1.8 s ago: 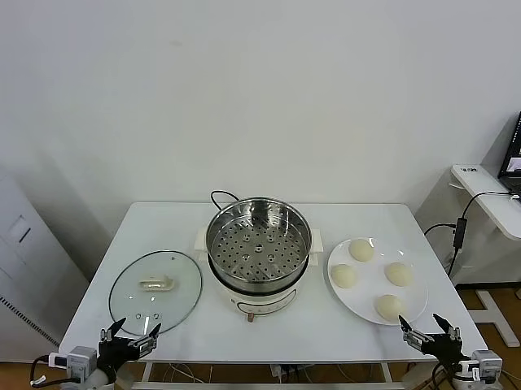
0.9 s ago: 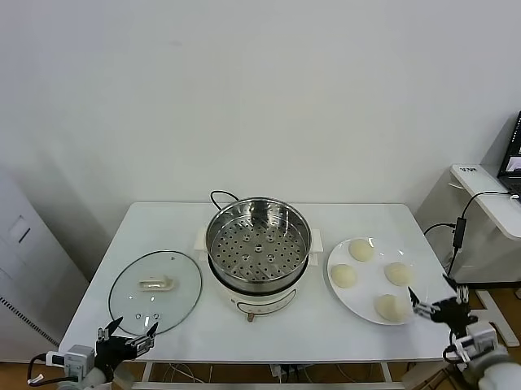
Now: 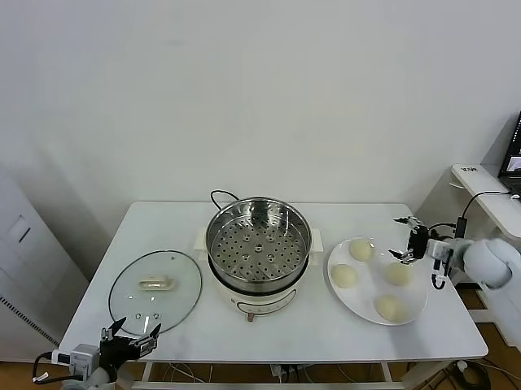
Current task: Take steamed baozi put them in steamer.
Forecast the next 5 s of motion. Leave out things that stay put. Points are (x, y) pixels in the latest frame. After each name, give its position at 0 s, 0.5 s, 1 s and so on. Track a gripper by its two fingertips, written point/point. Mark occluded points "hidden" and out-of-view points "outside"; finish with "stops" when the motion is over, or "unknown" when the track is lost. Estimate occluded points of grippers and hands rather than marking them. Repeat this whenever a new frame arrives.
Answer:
white baozi: (361, 249) (361, 249) (361, 249) (358, 243) (346, 218) (334, 193) (296, 191) (269, 201) (263, 216) (262, 221) (261, 225)
robot's right gripper: (391, 223)/(388, 252) (372, 230)/(378, 257) (360, 236)/(368, 261) (360, 242)/(365, 258) (359, 227)/(364, 241) (321, 182)/(331, 195) (272, 184)/(287, 193) (256, 207)/(273, 213) (258, 221)/(274, 225) (253, 223)/(275, 230) (262, 204)/(290, 214)

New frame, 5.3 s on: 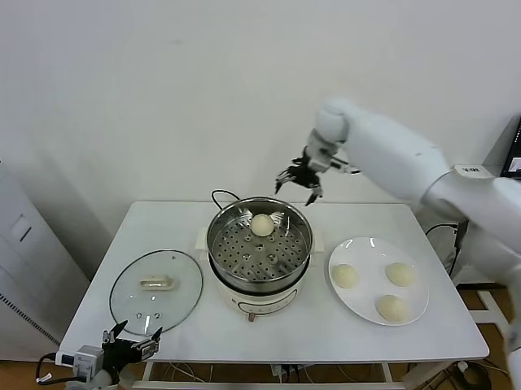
white baozi: (344, 275) (344, 275) (344, 275) (344, 275) (343, 275) (347, 262) (351, 231) (311, 207) (260, 217) (240, 236) (235, 242)
robot's right gripper: (293, 195)/(321, 209) (345, 212)/(364, 236) (349, 243)/(363, 269) (343, 260)/(355, 286) (341, 269)/(348, 285) (351, 256)/(357, 269) (352, 216)/(358, 230) (298, 200)/(300, 214) (256, 219)/(257, 233) (241, 236)/(241, 249) (238, 237)/(237, 255)

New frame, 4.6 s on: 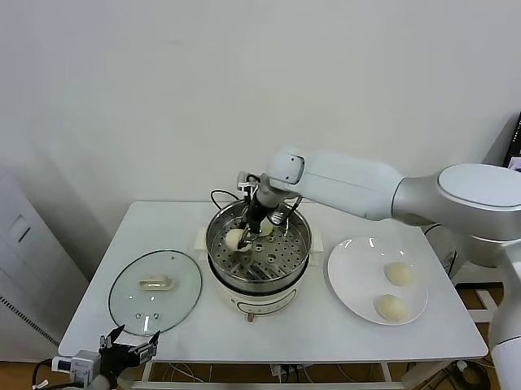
white baozi: (390, 307) (390, 307) (390, 307) (390, 307) (390, 307) (390, 307) (390, 307) (383, 288) (372, 255) (327, 214) (276, 217)
robot's right gripper: (240, 238)/(240, 251) (238, 234)/(237, 255) (272, 210)/(275, 236) (349, 224)/(358, 252) (379, 258)/(392, 286) (385, 280)/(400, 308) (386, 292)/(401, 319) (386, 302)/(394, 316) (376, 261)/(384, 275) (316, 194)/(326, 206) (254, 216)/(269, 224)

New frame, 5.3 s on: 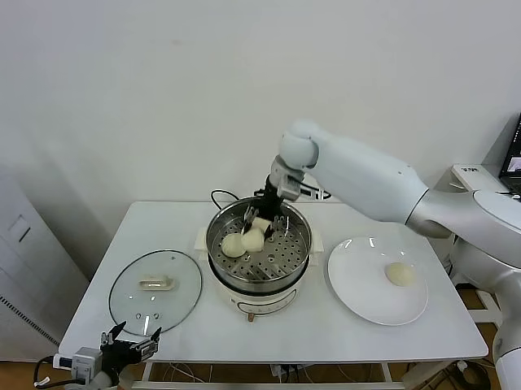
white baozi: (253, 239) (261, 263) (261, 268) stops
white baozi: (399, 274) (399, 274) (399, 274) (399, 274) (399, 274) (399, 274) (398, 274) (398, 274) (397, 267) (381, 249) (341, 223)
robot's right gripper: (247, 244)/(263, 249) (255, 266)/(272, 267) (250, 268)/(278, 268) (265, 225)/(296, 232) (343, 200)/(368, 220) (389, 230)/(407, 255) (400, 255)/(415, 280) (400, 264)/(410, 284) (398, 267)/(405, 280) (390, 231)/(396, 244) (342, 206)/(347, 220)

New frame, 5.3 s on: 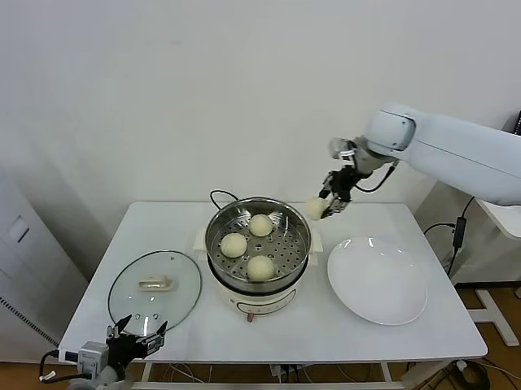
white baozi: (317, 208) (290, 222) (281, 234) (278, 243) stops
robot's left gripper: (130, 321)/(164, 326) (128, 322)/(162, 327) (128, 323)/(162, 327) (128, 323)/(162, 328) (125, 317)/(159, 320) (124, 302)/(159, 304) (119, 293)/(154, 298) (105, 277)/(139, 290) (129, 276)/(147, 296) (144, 272)/(150, 291) (145, 268)/(148, 287)
robot's right gripper: (318, 205)/(321, 219) (294, 217)/(295, 231) (286, 235)/(287, 248) (282, 231)/(283, 255) (289, 199)/(284, 225) (322, 155)/(304, 175) (381, 165)/(353, 173) (409, 223)/(380, 224) (413, 244)/(384, 243) (413, 252)/(384, 251) (405, 253)/(376, 253)

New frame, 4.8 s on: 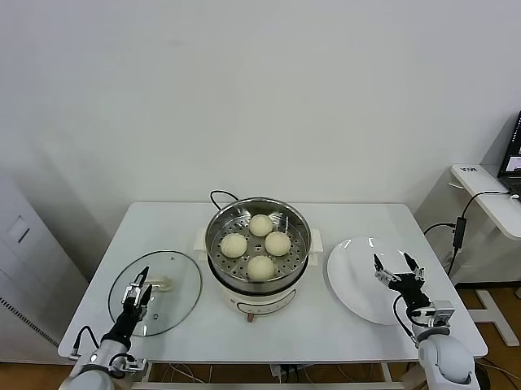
glass lid with cream handle: (155, 292) (155, 292) (155, 292) (146, 278) (135, 260) (142, 239) (175, 232) (207, 230) (235, 233) (254, 236) (258, 238)
robot's left gripper: (147, 270)/(150, 289) (148, 267)/(150, 285) (151, 264)/(153, 277) (146, 266)/(147, 268) (131, 243)/(132, 244) (135, 213)/(136, 214) (168, 205)/(169, 206) (202, 203)/(202, 204) (231, 206)/(231, 208) (251, 209)/(251, 211) (256, 212)/(256, 213)

